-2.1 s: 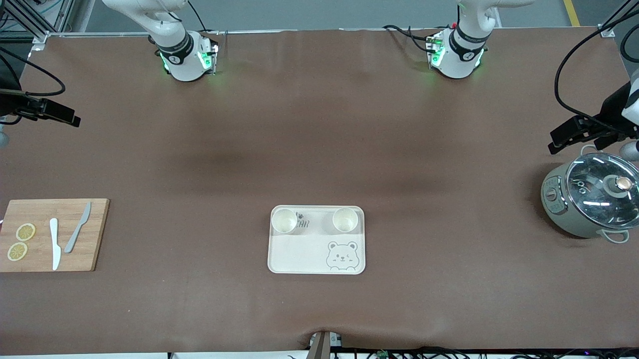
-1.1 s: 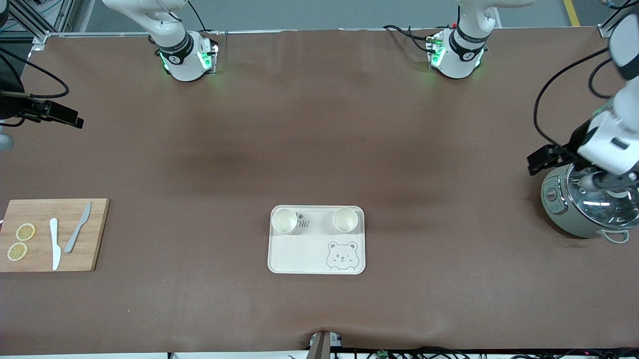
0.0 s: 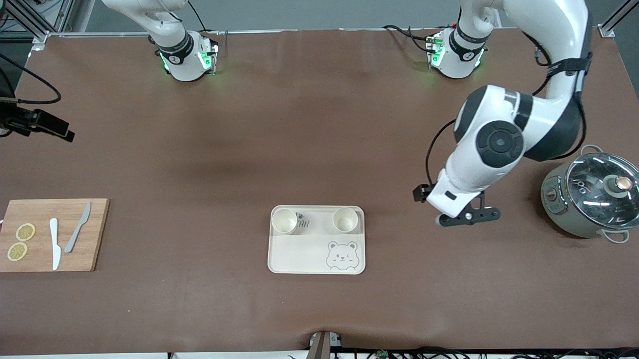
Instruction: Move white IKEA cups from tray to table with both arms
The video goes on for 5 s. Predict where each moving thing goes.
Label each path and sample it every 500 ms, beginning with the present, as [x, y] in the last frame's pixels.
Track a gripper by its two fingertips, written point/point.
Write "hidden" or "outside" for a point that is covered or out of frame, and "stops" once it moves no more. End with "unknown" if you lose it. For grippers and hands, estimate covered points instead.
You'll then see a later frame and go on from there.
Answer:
white cup: [345, 219] [345, 219] [345, 219] [345, 219] [344, 219] [343, 220] [367, 226] [410, 227] [449, 222] [472, 214] [471, 203]
robot's left gripper: [423, 200]/[457, 195] [386, 212]/[417, 207] [351, 219]/[378, 213] [347, 218]/[369, 214] [347, 217]/[357, 215] [347, 223]/[348, 223] [368, 227]/[369, 227] [436, 232]/[437, 232] [475, 226]/[476, 225] [484, 217]/[485, 216] [476, 203]/[477, 203]
robot's right gripper: [33, 133]/[72, 138] [47, 136]/[85, 140] [53, 136]/[91, 139] [50, 143]/[88, 145] [54, 150]/[91, 152] [91, 181]/[126, 182] [118, 192]/[149, 195] [190, 212]/[216, 218] [240, 208]/[263, 219] [254, 208]/[272, 218] [270, 210]/[282, 218]

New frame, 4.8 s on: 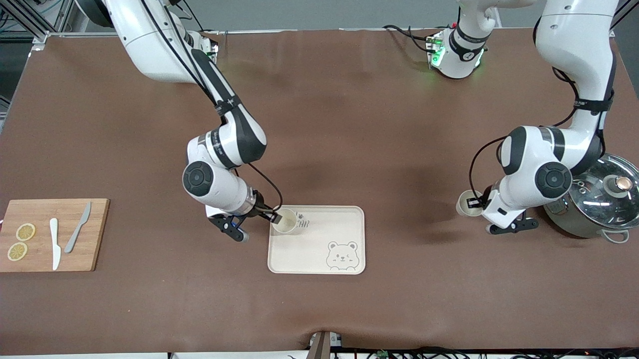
white cup: [285, 220] [284, 220] [251, 211] [218, 201] [187, 193] [169, 190] [151, 186] stops
robot's left gripper: [476, 205]/[477, 205] [479, 201]/[480, 201] [477, 202]/[478, 202] [473, 208]/[487, 206] [487, 218]/[516, 213] [515, 217]/[547, 211] [538, 204]/[573, 197] [560, 176]/[600, 169] [574, 155]/[616, 148] [574, 128]/[618, 123] [544, 103]/[586, 100]
robot's right gripper: [263, 208]/[279, 218] [277, 213]/[281, 216] [266, 215]/[266, 215] [220, 209]/[221, 209] [165, 184]/[166, 184] [145, 181]/[145, 181] [134, 183]/[135, 183] [118, 180]/[134, 179] [76, 194]/[106, 190] [48, 202]/[84, 196] [47, 179]/[85, 170]

